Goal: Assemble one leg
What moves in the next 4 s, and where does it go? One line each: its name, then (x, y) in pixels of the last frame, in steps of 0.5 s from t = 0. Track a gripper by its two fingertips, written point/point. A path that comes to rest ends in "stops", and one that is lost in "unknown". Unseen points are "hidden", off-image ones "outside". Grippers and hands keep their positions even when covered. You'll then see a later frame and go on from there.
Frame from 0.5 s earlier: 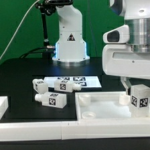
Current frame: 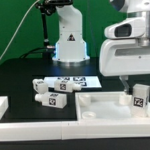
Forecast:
white square tabletop: (115, 107) (115, 107) (115, 107) (112, 107) (115, 107) (115, 107) (115, 107) (115, 106) (114, 106)
gripper: (132, 95)/outside (130, 96)/outside (127, 98)/(147, 92) (131, 96)/(143, 94) (134, 96)/(147, 96) (134, 94)/(144, 97) (135, 93)/(143, 97) (142, 93)/(141, 98) (141, 94)/(140, 98)

